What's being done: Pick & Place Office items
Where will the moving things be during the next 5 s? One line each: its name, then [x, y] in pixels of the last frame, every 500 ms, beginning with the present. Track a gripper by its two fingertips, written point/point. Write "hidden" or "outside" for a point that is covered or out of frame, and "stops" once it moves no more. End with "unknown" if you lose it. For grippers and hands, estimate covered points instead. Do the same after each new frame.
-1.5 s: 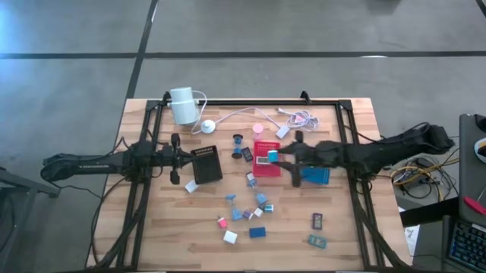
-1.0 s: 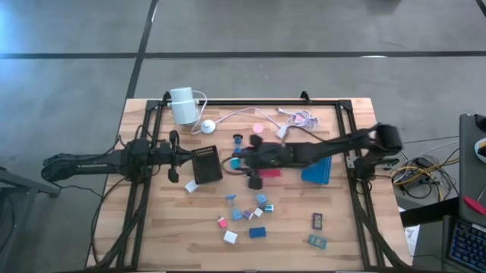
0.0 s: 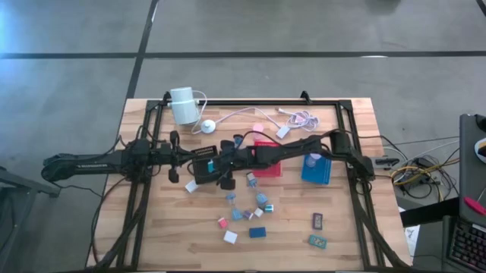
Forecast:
robot's right gripper: [212, 170]/[213, 162] [213, 172]/[213, 162] [213, 174]/[213, 166] [213, 175]/[213, 164] [211, 170]/[211, 158] [230, 159]/[229, 155] [276, 153]/[276, 153] [297, 153]/[297, 153] [303, 153]/[303, 153] [302, 152]/[302, 152] [302, 148]/[302, 148]

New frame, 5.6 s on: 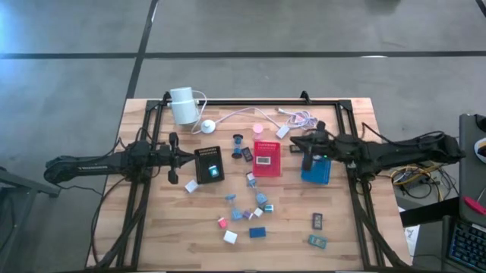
pink hourglass: [257, 131] [257, 131] [257, 131] hidden hidden hidden hidden hidden [273, 137] [289, 149] [303, 161]
robot's right gripper: [289, 138]/[289, 138] [272, 132]/[276, 124] [259, 131]/[263, 119] [254, 136]/[260, 123] [255, 137]/[261, 124] [256, 135]/[261, 123] [257, 135]/[261, 126] [256, 135]/[259, 128] [266, 133]/[269, 125] [302, 147]/[307, 140] [312, 165]/[317, 157]

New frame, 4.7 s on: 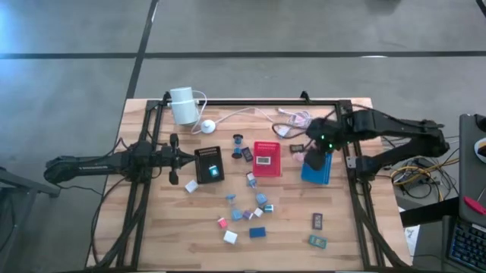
pink hourglass: [299, 156] [306, 165] [305, 166] [305, 166] hidden hidden hidden [307, 168] stops
robot's right gripper: [308, 156]/[313, 149] [315, 166]/[320, 159] [313, 167]/[318, 160] [312, 168]/[317, 162] [309, 171]/[313, 163] [306, 171]/[311, 162] [307, 171]/[313, 160] [309, 158]/[315, 148] [292, 149]/[293, 144] [303, 151]/[303, 151] [305, 154]/[305, 154]

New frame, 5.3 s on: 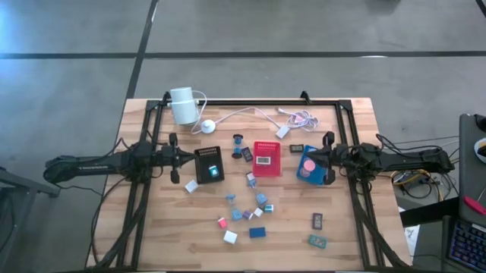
dark purple digital timer: [247, 154] [247, 154] [247, 154] [247, 154] hidden hidden hidden hidden [245, 155] [233, 156] [216, 154]
robot's left gripper: [197, 156]/[198, 156] [198, 149]/[198, 150] [221, 144]/[221, 145] [242, 152]/[240, 159] [250, 150]/[243, 162] [248, 147]/[242, 158] [250, 150]/[243, 160] [247, 153]/[243, 159] [243, 151]/[240, 156] [229, 154]/[226, 161] [209, 149]/[208, 157]

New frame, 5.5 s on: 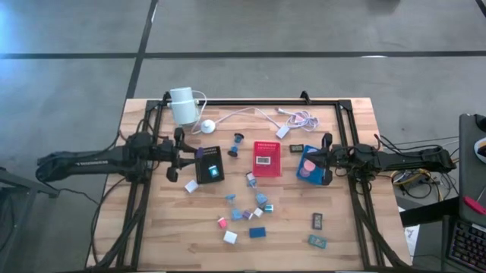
dark purple digital timer: [199, 153] [199, 151] [198, 149] [210, 142] [239, 134] [265, 147] [268, 156] [267, 159] stops
robot's left gripper: [201, 153]/[200, 160] [199, 154]/[198, 161] [199, 154]/[198, 161] [207, 137]/[206, 144] [242, 131]/[242, 138] [263, 147]/[264, 153] [268, 154]/[268, 160] [265, 156]/[266, 162] [266, 155]/[266, 163] [262, 146]/[262, 154] [232, 145]/[232, 145]

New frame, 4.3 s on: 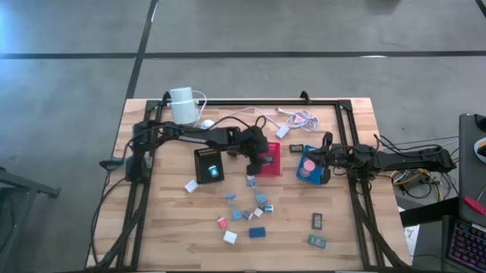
robot's left gripper: [265, 151]/[266, 160] [247, 145]/[247, 147] [213, 147]/[213, 147] [198, 150]/[198, 151] [196, 151]/[196, 151] [197, 152]/[197, 152] [198, 153]/[198, 153] [195, 148]/[195, 148] [191, 145]/[191, 145] [193, 148]/[193, 148] [192, 156]/[192, 156]

